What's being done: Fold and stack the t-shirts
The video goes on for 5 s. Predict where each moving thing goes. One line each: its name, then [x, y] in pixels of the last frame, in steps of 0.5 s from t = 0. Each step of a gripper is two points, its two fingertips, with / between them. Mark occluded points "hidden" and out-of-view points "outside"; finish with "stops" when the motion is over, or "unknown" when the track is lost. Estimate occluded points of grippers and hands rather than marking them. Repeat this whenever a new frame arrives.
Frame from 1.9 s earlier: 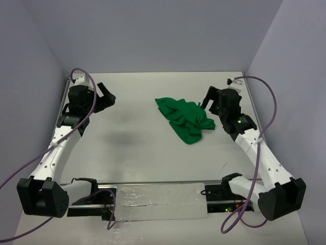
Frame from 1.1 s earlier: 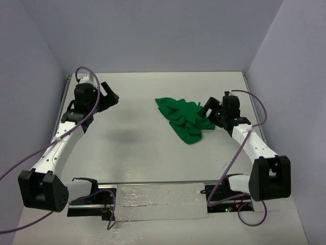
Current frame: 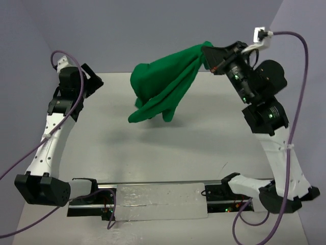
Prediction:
green t-shirt: [165, 83] [176, 126] [178, 134] [179, 134] [165, 132] [153, 112] [151, 108] [145, 95] [162, 112] [167, 117] [167, 117]
left gripper: [85, 63]/[103, 83] [114, 89]/[125, 108] [132, 114]/[139, 131] [137, 123]/[139, 129] [123, 101]/[125, 104] [169, 77]/[171, 80] [176, 72]/[178, 75] [171, 42]/[173, 46] [174, 57]/[183, 75] [156, 84]/[155, 99] [141, 102]/[135, 109]
right gripper: [202, 48]/[204, 52] [199, 98]/[207, 103] [191, 131]/[201, 135] [185, 129]/[195, 133] [169, 125]/[178, 127] [200, 113]/[209, 118] [204, 116]/[212, 120] [207, 118]/[216, 122] [197, 130]/[206, 134] [159, 140]/[168, 141] [136, 142]/[142, 142]

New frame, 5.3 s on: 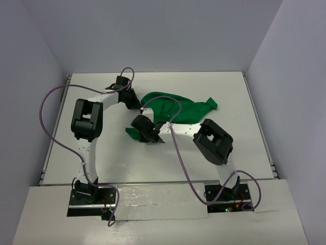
green t-shirt: [168, 116] [181, 110] [216, 142] [209, 131] [200, 111] [192, 96] [180, 92] [163, 95] [166, 111] [171, 117] [171, 117]
left gripper: [142, 106]/[140, 108] [118, 55]/[117, 57] [131, 67]/[130, 69] [164, 99]/[172, 117] [178, 103]/[186, 123] [186, 100]/[190, 114] [169, 91]/[170, 96] [132, 77]/[140, 87] [121, 81]/[136, 98] [142, 104]/[148, 122] [167, 132]/[166, 145]
right gripper: [140, 137]/[143, 139] [203, 97]/[205, 100] [205, 106]/[207, 109] [201, 94]/[203, 96] [201, 79]/[203, 81] [202, 67]/[203, 71] [202, 63]/[203, 66] [205, 76]/[207, 80] [209, 106]/[213, 110] [203, 118]/[211, 123] [198, 129]/[206, 133]

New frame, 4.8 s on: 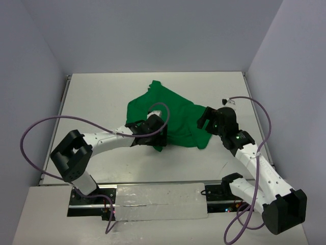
green t-shirt: [171, 117] [171, 117] [172, 116] [172, 115] [172, 115] [172, 115] [171, 115] [170, 116] [168, 116] [176, 101] [189, 94]
left gripper: [167, 127]/[166, 145] [167, 138]/[166, 144] [145, 123]/[145, 126] [148, 123]/[148, 126] [148, 123]/[148, 126] [147, 124]/[147, 127] [145, 125]/[145, 127] [138, 126]/[138, 128] [131, 127]/[130, 129] [122, 83]/[122, 86] [97, 67]/[97, 70]
right gripper: [198, 127]/[207, 131] [197, 132]/[205, 135] [193, 136]/[201, 137] [184, 139]/[192, 140] [178, 127]/[185, 128] [182, 126]/[185, 127] [182, 127]/[185, 128] [190, 129]/[192, 130] [197, 131]/[200, 132] [220, 85]/[222, 87] [280, 78]/[283, 78]

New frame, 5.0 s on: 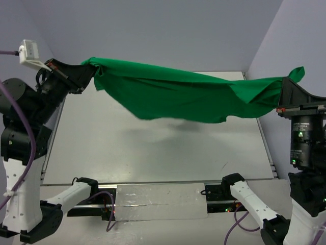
green t-shirt: [190, 93] [181, 114] [166, 86] [173, 83] [169, 100] [169, 101] [169, 101] [169, 101] [166, 101] [165, 101] [172, 99]
left gripper: [96, 66]/[95, 69] [117, 73]/[116, 76] [123, 47]/[122, 50] [124, 78]/[122, 82] [124, 124]/[114, 137] [121, 127]/[116, 145] [128, 122]/[125, 136] [127, 127]/[126, 131] [121, 125]/[120, 127] [119, 120]/[118, 123] [109, 91]/[108, 94]
right gripper: [284, 78]/[287, 78] [241, 74]/[244, 76] [216, 54]/[218, 57] [219, 87]/[222, 90] [209, 127]/[217, 134] [203, 133]/[212, 141] [199, 136]/[206, 147] [205, 133]/[209, 146] [204, 131]/[205, 137] [204, 125]/[205, 128] [230, 93]/[231, 96]

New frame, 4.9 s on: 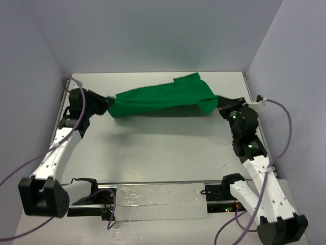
green t-shirt: [167, 98] [184, 109] [175, 133] [164, 137] [158, 127] [157, 115] [157, 115] [157, 118] stops
left gripper: [115, 99]/[114, 102] [91, 73]/[90, 76] [90, 86]/[89, 88] [106, 99]/[105, 101] [103, 92]/[102, 94] [101, 85]/[99, 87] [100, 86]/[99, 88] [101, 89]/[100, 91] [104, 99]/[100, 106] [108, 95]/[99, 107] [113, 96]/[102, 109]
right gripper: [218, 97]/[218, 101] [267, 83]/[270, 82] [262, 82]/[264, 82] [211, 86]/[213, 89] [194, 76]/[196, 78] [187, 68]/[189, 70] [189, 80]/[190, 83] [192, 93]/[193, 95] [192, 101]/[197, 105] [194, 97]/[200, 103] [199, 97]/[205, 103]

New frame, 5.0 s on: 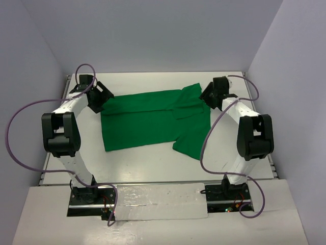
left gripper: [114, 96]/[103, 110] [118, 96]/[107, 109] [118, 96]/[108, 109] [118, 96]/[108, 109] [118, 96]/[108, 109] [119, 97]/[108, 109] [119, 98]/[109, 110] [120, 99]/[109, 111] [121, 99]/[110, 110] stops
right gripper: [199, 97]/[206, 104] [197, 108]/[203, 113] [198, 108]/[203, 113] [198, 109]/[203, 113] [200, 109]/[202, 112] [201, 110]/[203, 112] [202, 113]/[204, 115] [200, 117]/[204, 120] [199, 108]/[207, 113] [198, 102]/[207, 107] [200, 101]/[204, 105]

